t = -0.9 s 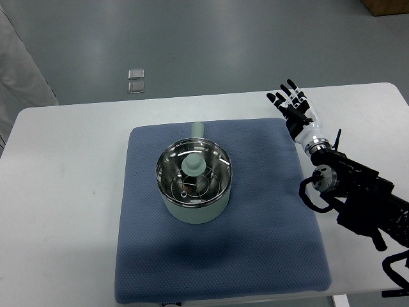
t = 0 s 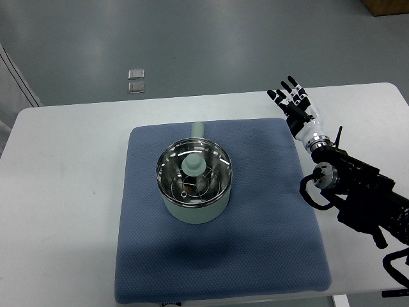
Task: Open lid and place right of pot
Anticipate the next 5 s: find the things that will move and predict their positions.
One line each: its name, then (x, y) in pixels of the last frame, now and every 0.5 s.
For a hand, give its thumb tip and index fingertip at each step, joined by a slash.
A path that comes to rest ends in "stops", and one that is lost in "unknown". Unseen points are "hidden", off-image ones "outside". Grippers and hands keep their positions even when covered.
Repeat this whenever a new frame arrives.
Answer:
white and black robot hand: (269, 93)/(289, 77) (272, 90)/(291, 74) (268, 81)/(288, 63) (246, 85)/(256, 51) (228, 97)/(224, 54) (219, 119)/(194, 81) (210, 142)/(164, 107) (214, 157)/(161, 146) (214, 162)/(166, 162) (211, 161)/(174, 163) (207, 161)/(177, 164)

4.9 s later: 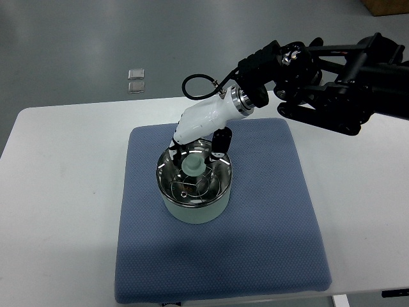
glass lid with green knob: (194, 171) (194, 171) (194, 171) (194, 173) (193, 176) (196, 173) (223, 148) (250, 131) (260, 157) (262, 171) (262, 177)
white and black robot hand: (207, 161)/(176, 164) (207, 162)/(178, 166) (206, 161)/(182, 163) (205, 162)/(181, 165) (202, 165)/(181, 168) (204, 162)/(184, 165) (233, 138)/(213, 137) (261, 122)/(243, 118) (270, 149)/(253, 144) (275, 167)/(247, 152) (270, 161)/(236, 132)

